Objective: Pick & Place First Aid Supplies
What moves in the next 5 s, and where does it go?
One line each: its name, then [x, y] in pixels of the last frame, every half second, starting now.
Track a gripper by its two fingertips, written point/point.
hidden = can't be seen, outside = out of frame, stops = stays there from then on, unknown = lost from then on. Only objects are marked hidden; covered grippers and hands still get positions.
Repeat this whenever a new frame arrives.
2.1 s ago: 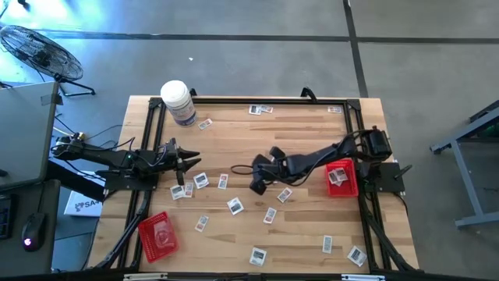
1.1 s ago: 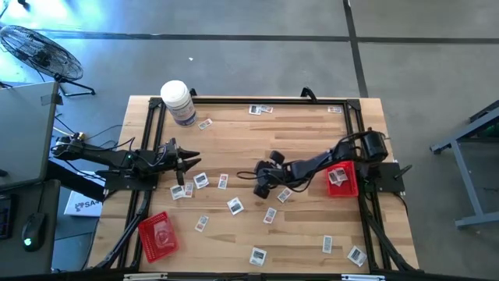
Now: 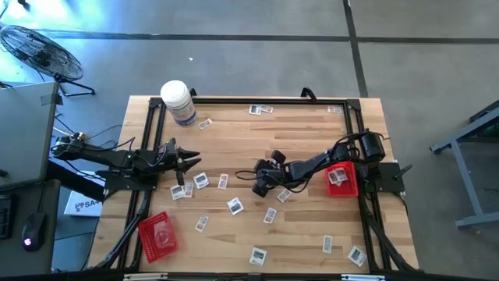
white square sachet: [357, 256] [357, 256] [357, 256] [357, 256] [357, 256] [357, 256] [357, 256] [357, 256] [357, 256] [351, 257] [342, 257]
robot's right gripper: [257, 172]/[259, 168] [260, 170]/[260, 170] [269, 161]/[269, 161] [320, 167]/[320, 167] [336, 174]/[336, 174] [338, 171]/[342, 170] [325, 207]/[328, 206] [346, 248]/[347, 247] [353, 259]/[353, 259] [351, 259]/[351, 259] [326, 254]/[326, 254]

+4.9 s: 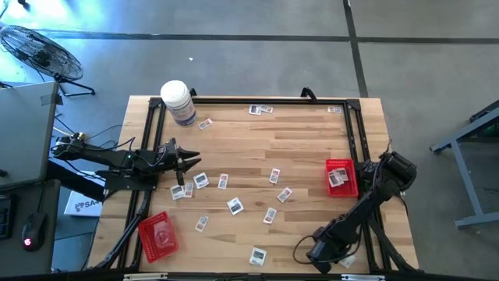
white square sachet: [346, 258] hidden hidden [299, 221] [299, 228] [299, 229] [299, 229] [299, 228] [298, 229] stops
robot's right gripper: [336, 258]/[336, 258] [294, 235]/[294, 235] [289, 243]/[291, 239] [296, 245]/[297, 237] [296, 246]/[295, 239] [299, 246]/[298, 239] [302, 243]/[301, 237] [301, 245]/[300, 240] [302, 240]/[301, 236] [298, 242]/[297, 238] [299, 246]/[297, 241]

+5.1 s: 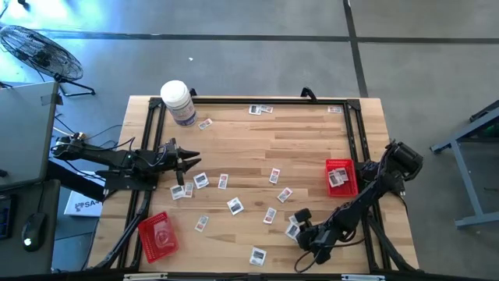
white square sachet: [295, 231] [292, 232] [290, 231] [291, 218] hidden hidden [338, 177] stops
robot's right gripper: [298, 243]/[296, 238] [296, 241]/[294, 237] [292, 235]/[291, 235] [288, 231]/[287, 231] [323, 175]/[323, 175] [334, 171]/[334, 171] [334, 170]/[335, 170] [333, 169]/[337, 166] [284, 200]/[284, 196] [260, 251]/[259, 246] [262, 254]/[261, 250]

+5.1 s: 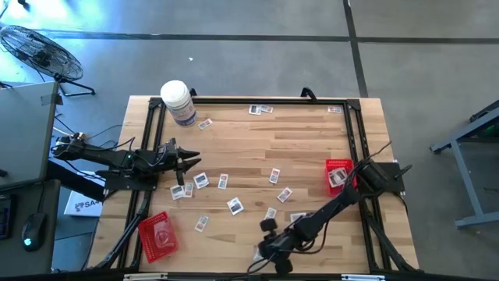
white square sachet: [261, 255] [267, 248] [273, 241] [278, 234] [276, 234] [273, 233] stops
robot's right gripper: [265, 252]/[264, 248] [278, 237]/[277, 232] [268, 251]/[268, 246] [268, 245]/[268, 241] [284, 247]/[284, 243] [281, 235]/[281, 231] [276, 237]/[275, 233] [269, 249]/[267, 241] [269, 246]/[267, 239] [271, 242]/[269, 235] [269, 238]/[269, 236]

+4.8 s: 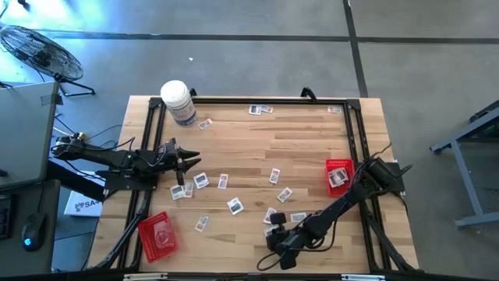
white square sachet: [272, 233] [271, 225] [303, 199] hidden hidden hidden [339, 177] stops
robot's right gripper: [270, 239]/[270, 235] [269, 235]/[269, 235] [296, 207]/[296, 207] [333, 180]/[333, 180] [336, 181]/[337, 179] [313, 183]/[314, 178] [257, 211]/[257, 206] [237, 218]/[235, 212] [233, 213]/[232, 207] [235, 206]/[235, 204] [233, 205]/[233, 205]

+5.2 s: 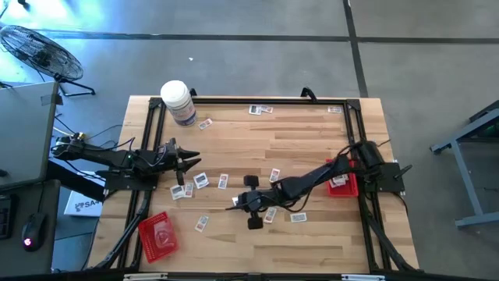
white square sachet: [239, 202] [253, 197] hidden hidden hidden hidden hidden [340, 178] stops
robot's right gripper: [237, 204]/[237, 204] [256, 196]/[256, 196] [283, 189]/[283, 189] [308, 179]/[308, 179] [331, 172]/[331, 172] [336, 175]/[337, 174] [299, 197]/[300, 193] [289, 228]/[288, 223] [292, 225]/[291, 218] [292, 225]/[291, 218] [291, 220]/[290, 216]

